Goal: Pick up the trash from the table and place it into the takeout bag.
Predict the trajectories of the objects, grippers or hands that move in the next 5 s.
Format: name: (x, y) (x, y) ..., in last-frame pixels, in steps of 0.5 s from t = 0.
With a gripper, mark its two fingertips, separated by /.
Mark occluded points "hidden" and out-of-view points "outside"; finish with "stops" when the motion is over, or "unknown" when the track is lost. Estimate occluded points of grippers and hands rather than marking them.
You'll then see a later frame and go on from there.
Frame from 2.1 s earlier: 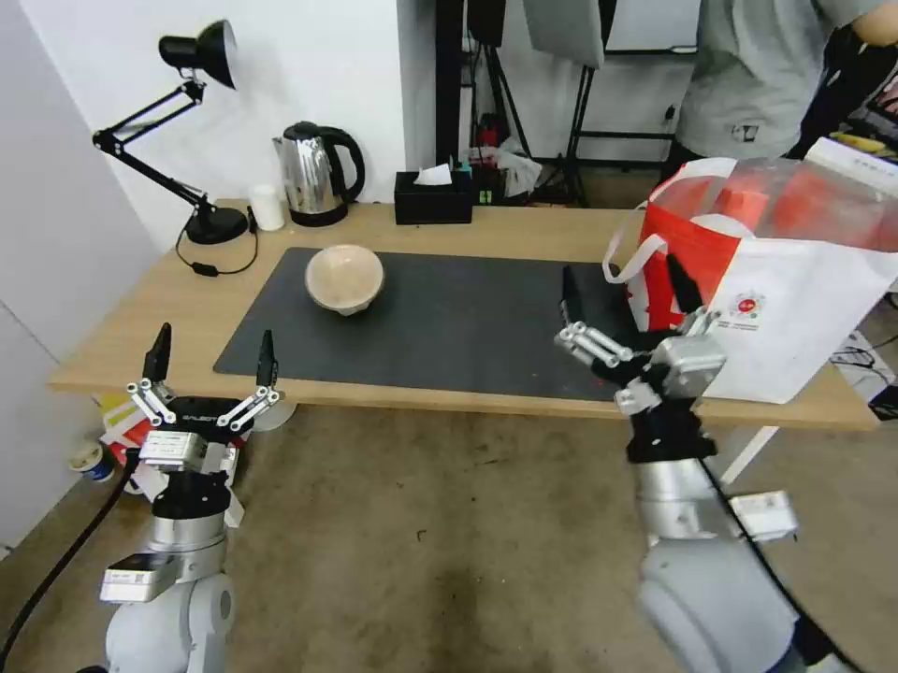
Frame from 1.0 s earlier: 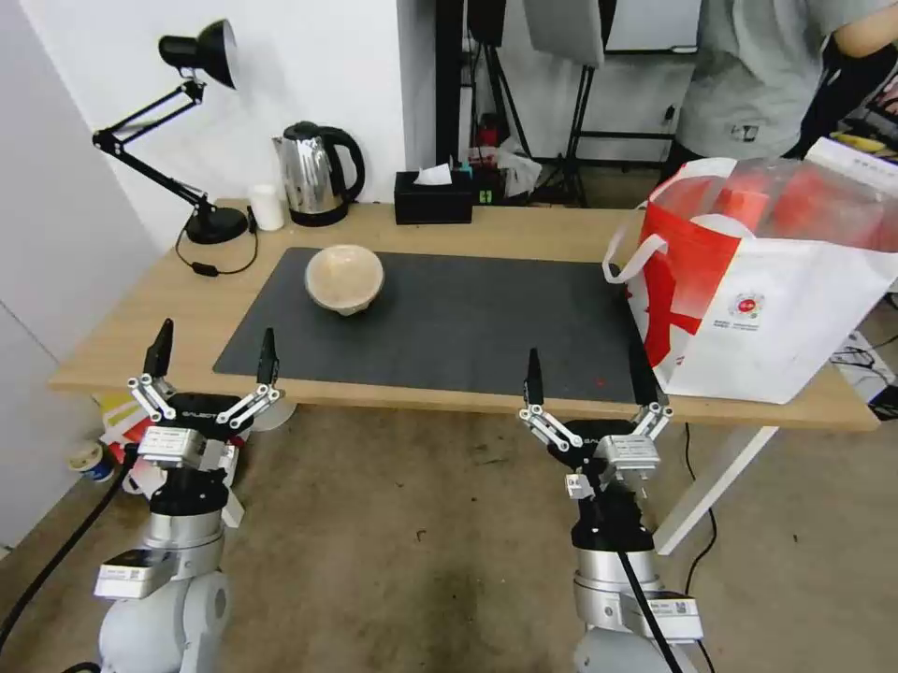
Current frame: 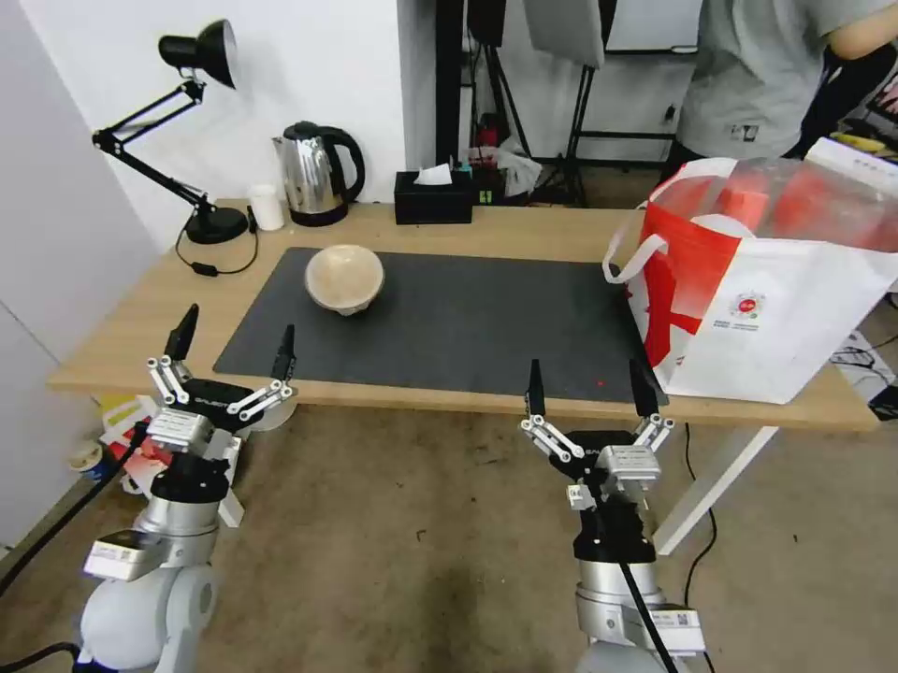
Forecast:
robot's left gripper: (199, 308)/(289, 328) (202, 313)/(292, 332) (200, 309)/(290, 332) (180, 279)/(267, 310) (174, 272)/(259, 301) (193, 270)/(273, 301) (236, 259)/(300, 299) (240, 255)/(296, 295) (227, 245)/(278, 292) (259, 250)/(300, 301) (282, 255)/(319, 306)
robot's right gripper: (629, 361)/(535, 362) (633, 395)/(538, 395) (633, 404)/(539, 404) (630, 410)/(535, 410) stops

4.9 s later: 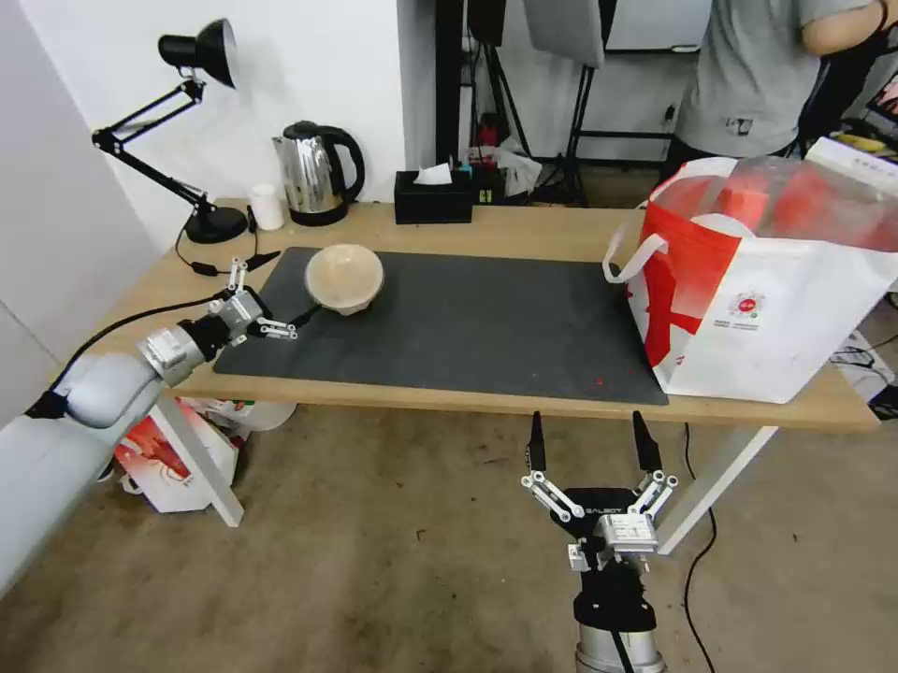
beige paper bowl: (344, 279) (344, 279) (344, 279) (344, 279) (344, 279) (344, 278) (345, 278) (349, 271) (337, 261) (331, 250) (358, 231)
robot's left gripper: (279, 254)/(317, 305) (287, 255)/(322, 306) (287, 271)/(317, 321) (291, 277)/(318, 325) (306, 269)/(330, 317) (315, 265)/(337, 314) (315, 261)/(335, 310) (330, 267)/(343, 303) (338, 282)/(341, 290) (334, 273)/(335, 273) (353, 261)/(353, 261)

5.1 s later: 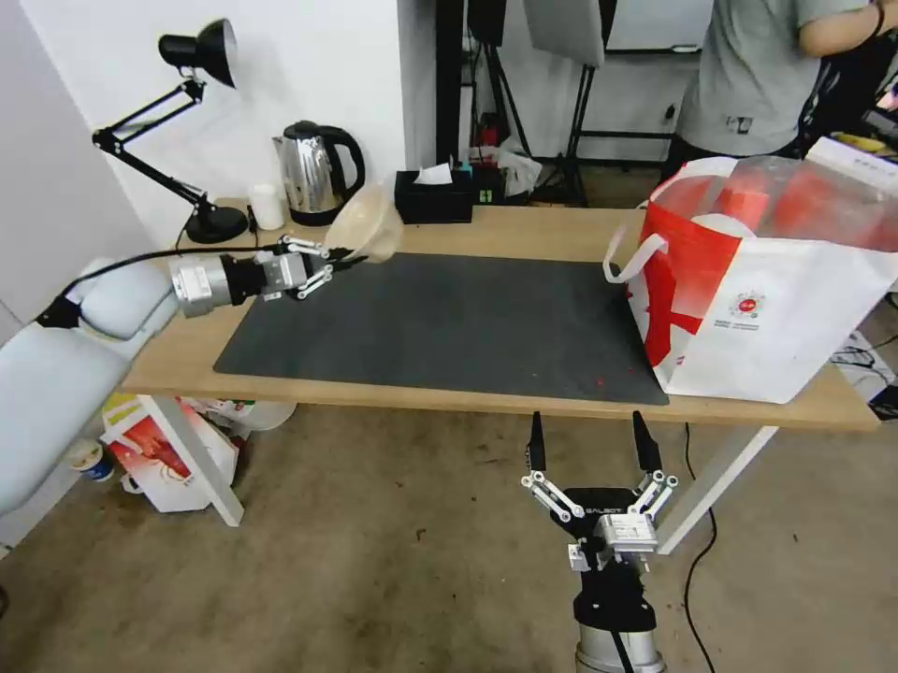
beige paper bowl: (365, 227) (423, 168) (485, 129) (559, 111) (634, 94) (688, 73) (725, 82) (754, 111) (754, 156) (723, 198) (714, 198)
robot's left gripper: (359, 257)/(359, 257) (410, 211)/(410, 211) (478, 155)/(478, 155) (546, 144)/(546, 145) (613, 140)/(613, 141) (667, 110)/(667, 111) (727, 107)/(726, 107) (769, 141)/(769, 141) (757, 165)/(757, 167) (743, 158)/(733, 203) (762, 106)/(744, 197)

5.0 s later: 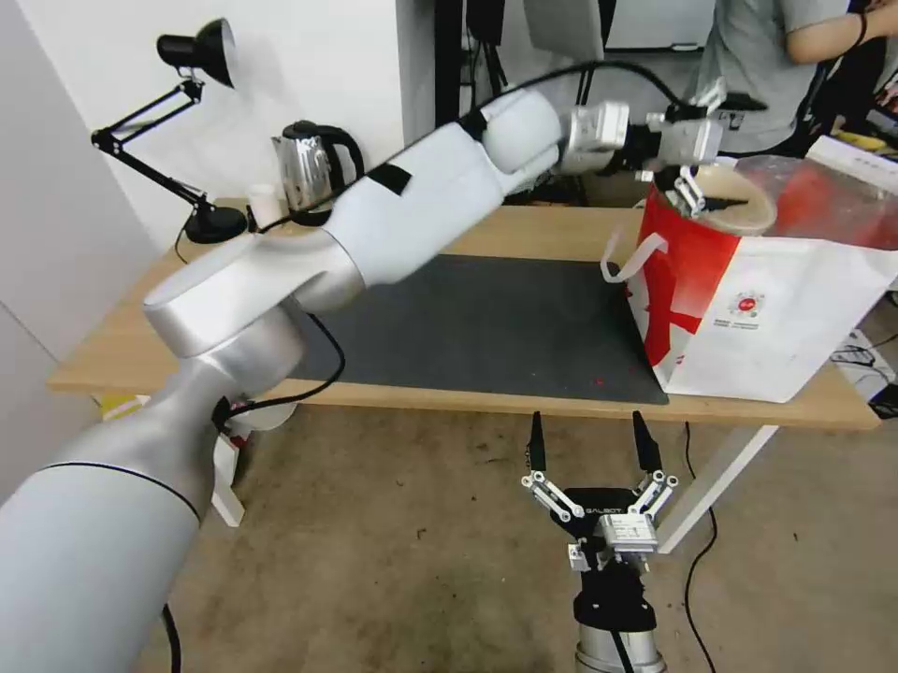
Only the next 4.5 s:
robot's left gripper: (762, 106)/(744, 197) (693, 80)/(699, 167) (632, 62)/(656, 146) (537, 15)/(584, 97) (426, 70)/(489, 133) (350, 120)/(421, 164) (263, 161)/(345, 187) (211, 217)/(298, 227) (178, 286)/(269, 287) (176, 341)/(272, 338)

